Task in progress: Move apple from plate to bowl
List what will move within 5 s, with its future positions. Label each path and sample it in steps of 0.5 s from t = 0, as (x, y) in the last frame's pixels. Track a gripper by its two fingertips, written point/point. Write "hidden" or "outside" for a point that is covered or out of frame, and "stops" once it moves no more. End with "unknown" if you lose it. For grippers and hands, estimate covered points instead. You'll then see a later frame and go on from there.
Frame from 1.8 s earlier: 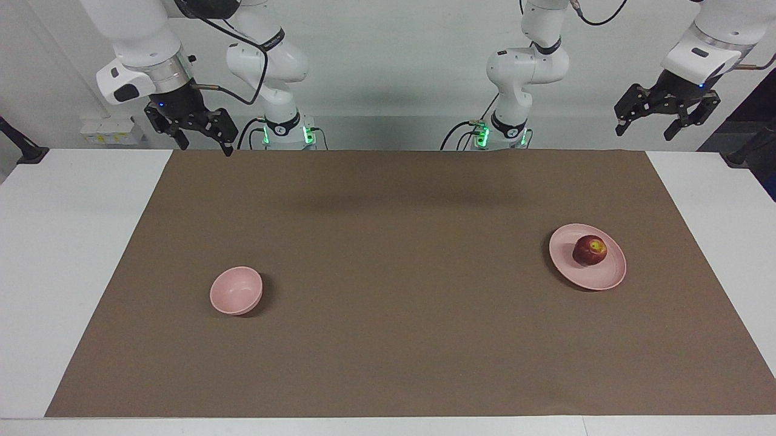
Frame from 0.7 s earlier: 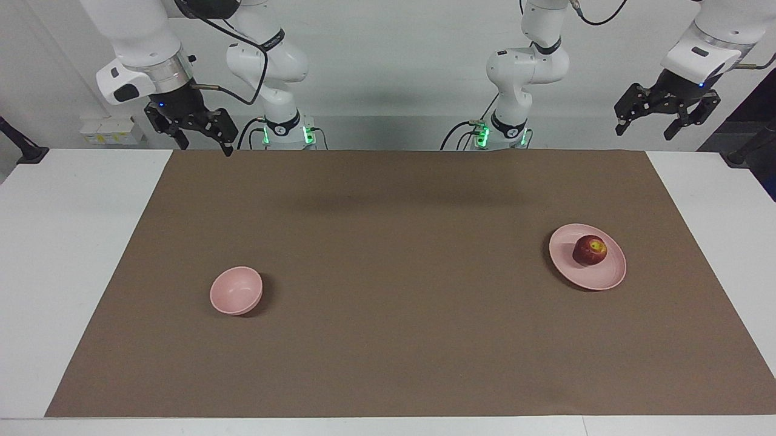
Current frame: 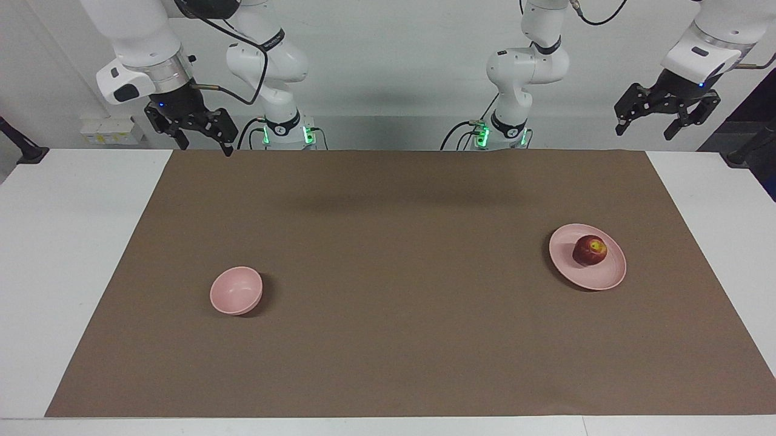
robot's left gripper: (622, 132)/(667, 136) (621, 132)/(667, 136) (614, 132)/(660, 137) (613, 132)/(658, 137) (613, 132)/(658, 137) (615, 135)/(662, 140) (609, 175)/(654, 179) (602, 214)/(643, 219) (587, 244)/(624, 248) (579, 252)/(615, 256) (576, 254)/(604, 256)
robot's right gripper: (186, 146)/(228, 152) (186, 146)/(228, 152) (186, 146)/(228, 152) (182, 146)/(223, 152) (182, 145)/(222, 153) (207, 141)/(237, 156) (234, 150)/(259, 168) (271, 163)/(290, 181) (291, 172)/(306, 190) (295, 175)/(307, 195) (303, 173)/(315, 195)

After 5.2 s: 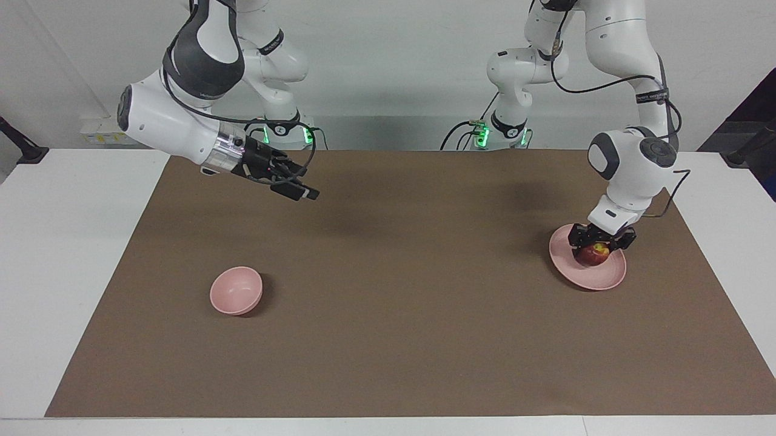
red apple: (592, 251) (580, 236) (515, 230) (454, 220) (422, 213) (405, 210) (396, 208) (396, 207) (396, 206) (385, 212) (349, 230)
robot's left gripper: (576, 255)/(604, 256) (561, 238)/(588, 241) (499, 229)/(522, 233) (439, 222)/(462, 227) (409, 212)/(432, 218) (383, 208)/(406, 216) (378, 207)/(402, 215) (379, 207)/(402, 215) (377, 192)/(406, 202) (412, 193)/(440, 201) (478, 209)/(512, 211)
robot's right gripper: (305, 173)/(317, 194) (308, 173)/(320, 194) (339, 177)/(345, 200) (376, 190)/(380, 215) (384, 196)/(386, 223) (389, 196)/(392, 223) (391, 198)/(395, 221) (391, 199)/(396, 220) (392, 200)/(397, 220) (386, 204)/(391, 224) (344, 227)/(347, 245)

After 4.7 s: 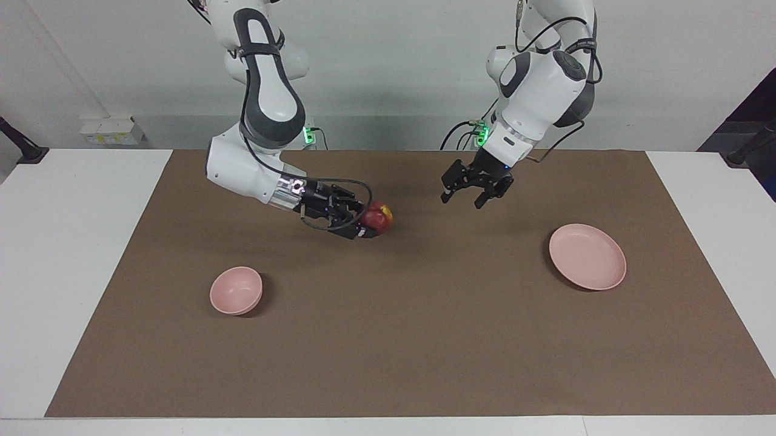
red apple: (376, 218) (325, 240) (270, 258) (235, 273) (227, 279) (234, 285) (242, 291) stops
robot's left gripper: (445, 202)/(476, 207) (506, 205)/(544, 206) (556, 167)/(599, 171) (574, 140)/(619, 144) (597, 138)/(643, 140) (604, 138)/(649, 139) stops
robot's right gripper: (370, 214)/(374, 233) (316, 240)/(321, 256) (258, 259)/(273, 269) (216, 277)/(239, 284) (215, 280)/(241, 285) (207, 279)/(241, 283) (189, 257)/(226, 264) (174, 209)/(214, 217) (180, 159)/(220, 167) (177, 142)/(218, 150) (172, 142)/(213, 150)

